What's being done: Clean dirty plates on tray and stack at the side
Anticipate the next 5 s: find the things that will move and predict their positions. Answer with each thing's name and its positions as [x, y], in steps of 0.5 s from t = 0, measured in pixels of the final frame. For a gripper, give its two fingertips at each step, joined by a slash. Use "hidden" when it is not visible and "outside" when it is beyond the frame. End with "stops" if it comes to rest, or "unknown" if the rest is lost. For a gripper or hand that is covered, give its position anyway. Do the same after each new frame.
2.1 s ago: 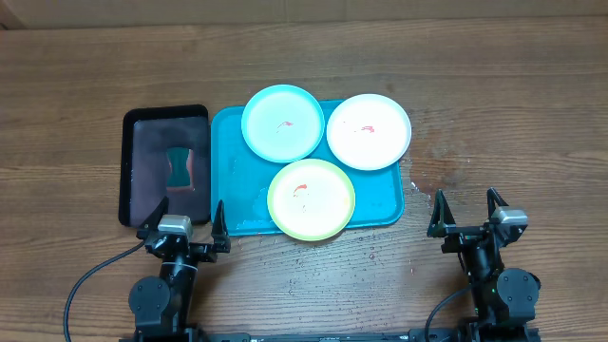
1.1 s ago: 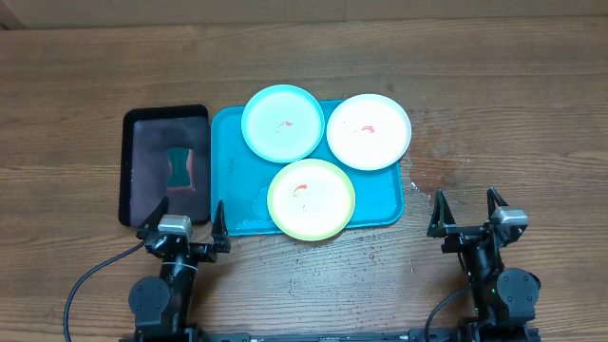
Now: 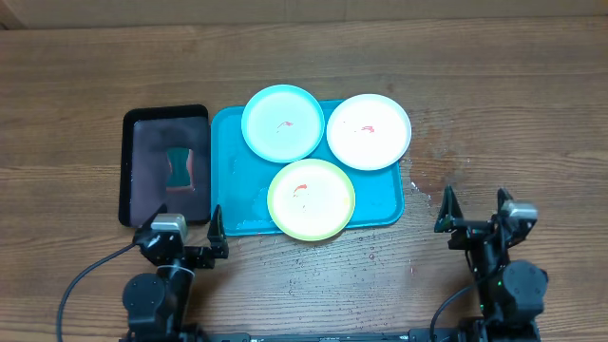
robot's left gripper: [167, 206]/[217, 207] [149, 197]/[203, 192] [159, 190]/[210, 184] [143, 157]/[194, 148] [157, 169]/[203, 156] [172, 170]/[204, 161] [169, 167]/[198, 160] [162, 169]/[189, 162] [180, 171]/[180, 171] [167, 176]/[192, 169] [173, 172]/[185, 169]
robot's right gripper: [448, 187]/[499, 189] [439, 167]/[489, 168] [417, 155]/[462, 152] [376, 179]/[415, 172] [352, 185]/[385, 176] [345, 190]/[375, 182] stops

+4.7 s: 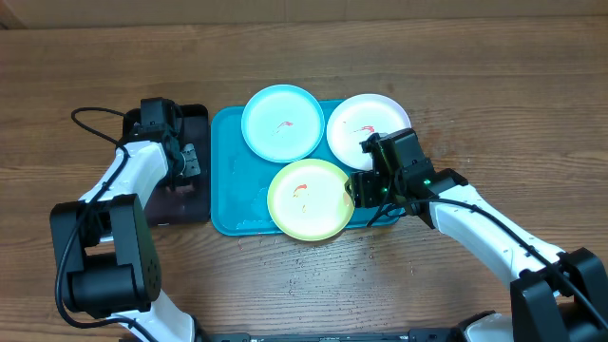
green and pink sponge: [181, 168] [180, 163] [178, 155] [167, 143] [157, 149] [151, 147] [153, 138] [160, 135] [172, 140] [219, 147] [300, 161]
robot's left gripper: [171, 174]/[188, 169] [179, 170]/[179, 170] [172, 146]/[172, 146] [166, 138]/[166, 138] [160, 155]/[160, 155] [149, 142]/[149, 142] [157, 137]/[157, 137] [162, 135]/[162, 135] [176, 148]/[176, 148] [216, 132]/[216, 132] [320, 162]/[321, 162]
robot's right gripper: [348, 189]/[373, 183] [348, 189]/[373, 183] [348, 190]/[374, 184] [348, 190]/[374, 184] [349, 191]/[374, 185] [349, 192]/[374, 186] [349, 192]/[374, 186] [349, 191]/[374, 186] [349, 193]/[375, 187] [348, 200]/[373, 194] [355, 202]/[365, 199]

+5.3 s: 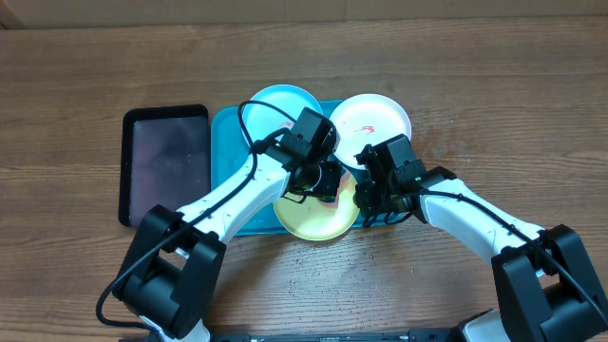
green and pink sponge: [329, 185] [323, 189] [313, 193] [306, 202] [317, 201] [320, 203] [289, 189] [254, 172] [226, 163] [208, 168] [190, 172]
yellow-green plate: [316, 199] [318, 199] [318, 203] [315, 209] [318, 207] [319, 207] [320, 205] [321, 200] [323, 187] [324, 160] [325, 132]
robot's left gripper: [331, 186]/[332, 186] [325, 188]/[325, 188] [318, 190]/[318, 190] [302, 201]/[302, 201] [327, 193]/[327, 193] [316, 205]/[316, 205] [303, 189]/[303, 188] [282, 161]/[282, 161] [203, 158]/[203, 158] [176, 165]/[176, 165] [182, 169]/[182, 169]
robot's right gripper: [357, 201]/[363, 199] [358, 202]/[364, 201] [358, 202]/[364, 201] [357, 201]/[362, 200] [359, 201]/[364, 200] [359, 201]/[365, 200] [364, 200]/[369, 199] [358, 201]/[370, 199] [360, 202]/[360, 202] [368, 161]/[368, 161] [369, 130]/[369, 130]

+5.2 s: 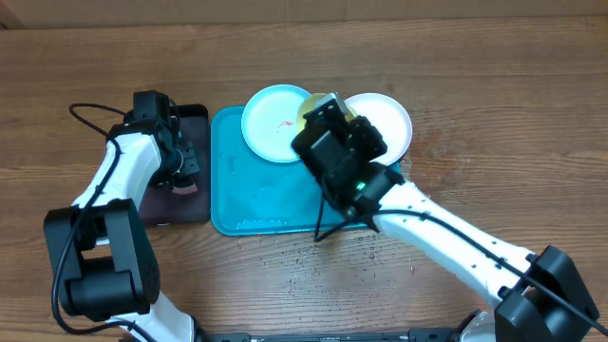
green and pink sponge: [183, 174] [183, 174] [183, 171] [182, 163] [181, 160] [181, 165] stops
yellow-green plate: [326, 122] [330, 114] [333, 109] [333, 109] [333, 109] [333, 109] [333, 109] [333, 109] [343, 110] [409, 105] [482, 111]
robot's left gripper: [183, 173]/[183, 173] [165, 174]/[194, 166] [178, 164]/[185, 162] [163, 149]/[190, 141] [168, 164]/[192, 157] [181, 171]/[181, 171] [167, 160]/[187, 155] [171, 163]/[187, 158] [179, 163]/[179, 163] stops
robot's right gripper: [362, 122]/[362, 122] [365, 117]/[365, 117] [364, 114]/[364, 114] [364, 114]/[364, 114] [364, 114]/[364, 114] [364, 114]/[364, 114] [364, 114]/[364, 114] [364, 114]/[364, 114] [365, 115]/[365, 115] [463, 108]/[463, 108] [518, 145]/[518, 145]

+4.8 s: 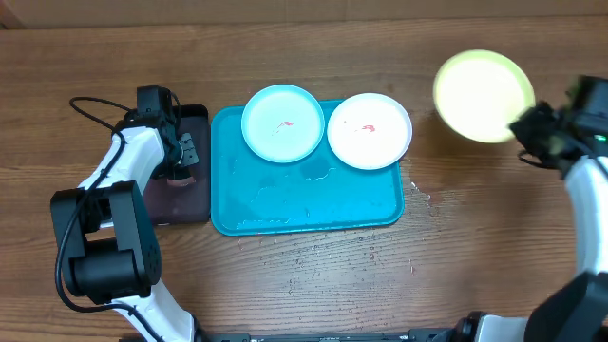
green and pink sponge: [181, 165] [181, 165] [181, 165] [181, 165] [181, 166] [181, 166] [181, 166] [181, 166] [180, 166] [178, 165] [173, 152]
yellow-green plate: [484, 96] [477, 130] [462, 152] [453, 164] stops
light blue plate: [283, 123] [283, 123] [283, 123] [283, 123] [283, 123] [283, 123] [283, 123] [283, 123] [288, 139] [296, 165] [285, 166]
robot's left gripper: [180, 164]/[180, 164] [179, 164]/[180, 164] [179, 164]/[180, 164] [180, 164]/[180, 164] [180, 165]/[180, 165] [180, 166]/[180, 166] [180, 167]/[180, 167] [180, 167]/[180, 167] [180, 167]/[180, 167] [179, 169]/[179, 169] [164, 144]/[164, 144]
robot's right gripper: [519, 127]/[519, 127] [510, 163]/[510, 163] [494, 176]/[494, 176] [478, 160]/[498, 177] [392, 135]/[422, 137] [351, 100]/[380, 89] [315, 114]/[335, 101] [316, 118]/[331, 108] [314, 123]/[320, 120] [330, 146]/[331, 146] [308, 142]/[308, 142]

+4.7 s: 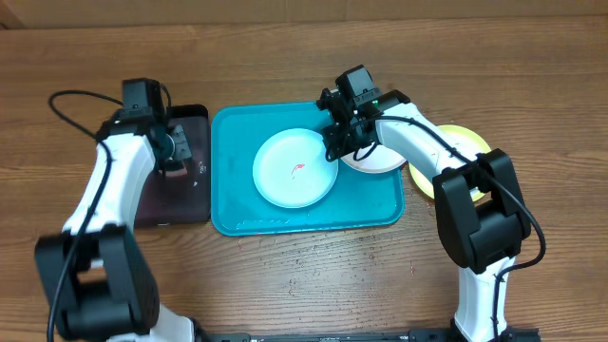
green and pink sponge: [175, 155] [171, 150] [168, 137] [164, 120] [161, 114] [177, 116] [271, 134] [283, 148] [282, 158] [280, 162] [259, 159]
light blue plate: [295, 168] [279, 165] [269, 162] [269, 162] [269, 162] [268, 161] [268, 157] [270, 155] [270, 156] [264, 165] [262, 166]
robot's left gripper: [171, 153]/[171, 153] [164, 146]/[164, 146] [163, 138]/[163, 138] [165, 116]/[166, 116] [155, 114]/[155, 114] [160, 113]/[160, 113] [273, 131]/[273, 131] [287, 154]/[287, 153] [283, 150]/[283, 150] [281, 161]/[281, 161] [252, 163]/[252, 163]
robot's right gripper: [328, 147]/[328, 147] [305, 141]/[305, 141] [305, 142]/[305, 142] [305, 141]/[305, 141] [305, 141]/[305, 141] [305, 141]/[305, 141] [306, 145]/[307, 145] [314, 151]/[314, 151] [310, 154]/[310, 154] [306, 159]/[307, 159] [306, 162]/[306, 162]

